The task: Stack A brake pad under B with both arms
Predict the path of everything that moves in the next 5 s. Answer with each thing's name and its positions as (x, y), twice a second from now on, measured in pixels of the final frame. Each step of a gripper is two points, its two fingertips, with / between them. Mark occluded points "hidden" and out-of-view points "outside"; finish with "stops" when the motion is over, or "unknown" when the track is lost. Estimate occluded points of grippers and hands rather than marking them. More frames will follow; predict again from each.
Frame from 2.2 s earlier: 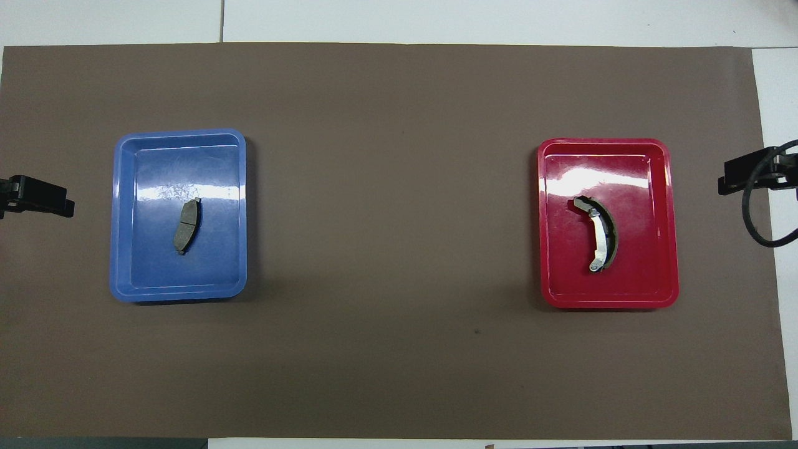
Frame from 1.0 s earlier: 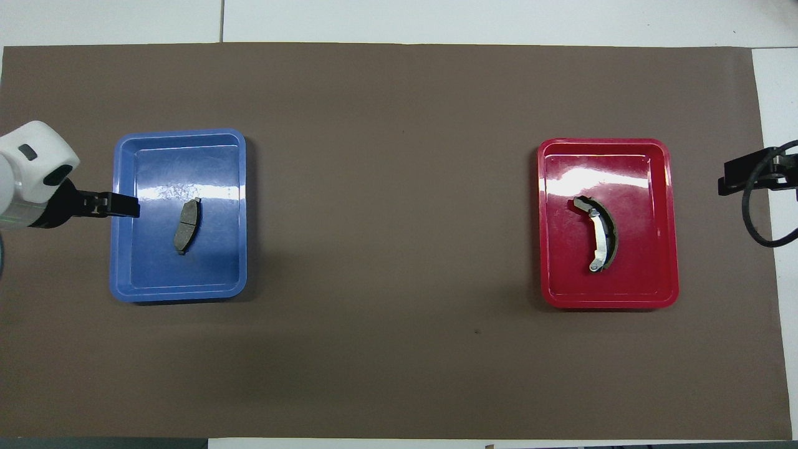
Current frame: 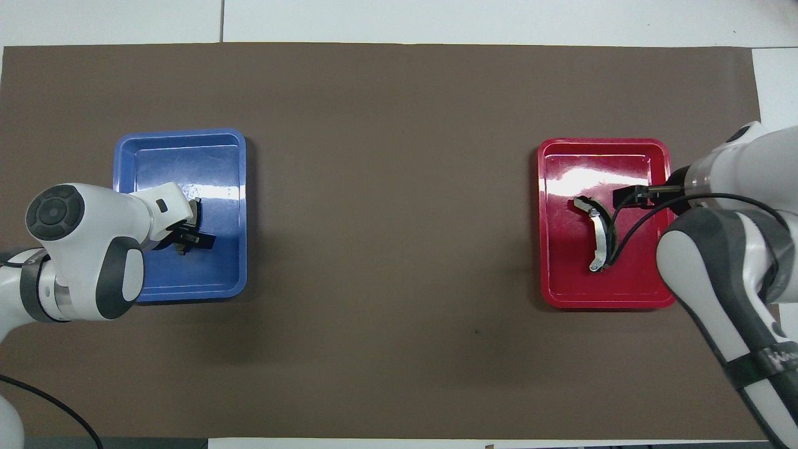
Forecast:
small dark brake pad: (187, 226) (187, 225) (198, 217) (287, 205) hidden (380, 215) (380, 215) (380, 215) (380, 215) hidden hidden
curved silver and black brake shoe: (598, 233) (598, 233) (598, 233) (598, 233) (597, 235) (598, 221) (546, 202) (471, 183) hidden hidden hidden
robot's left gripper: (204, 235)/(164, 224) (197, 233)/(175, 227) (193, 223)/(176, 218) (284, 201)/(265, 200) (370, 201)/(352, 202) (390, 216)/(368, 216) (317, 196)/(270, 204) (189, 178)/(137, 186) (31, 181)/outside (16, 193)/outside (33, 202)/outside
robot's right gripper: (669, 202)/(618, 202) (632, 213)/(586, 217) (632, 226)/(588, 229) (625, 232)/(584, 236) (612, 235)/(591, 239) (616, 228)/(596, 231) (580, 201)/(558, 203) (487, 179)/(466, 180) (431, 194)/(410, 195) (406, 208)/(386, 208) (401, 205)/(381, 205)

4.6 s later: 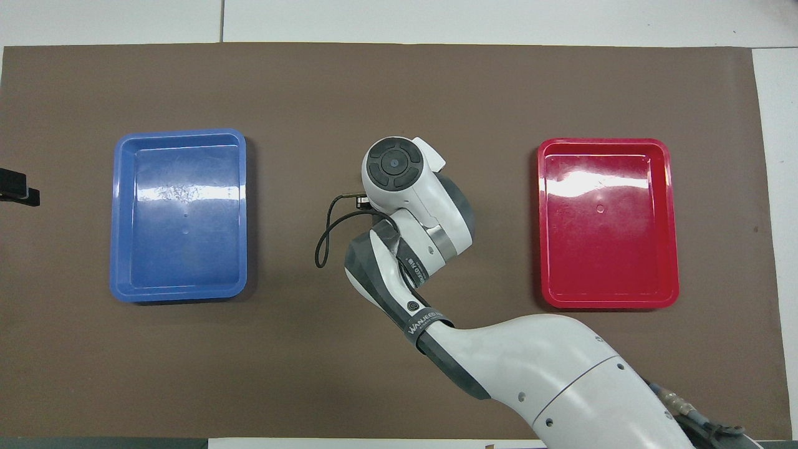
robot's right gripper: (404, 206)/(385, 206) (400, 201)/(380, 202) (399, 203)/(380, 204) (400, 203)/(380, 205) (404, 205)/(381, 206) (414, 203)/(371, 204) (435, 188)/(389, 187) (575, 144)/(523, 131) (730, 160)/(668, 144) (790, 193)/(717, 182) (786, 202)/(713, 191)

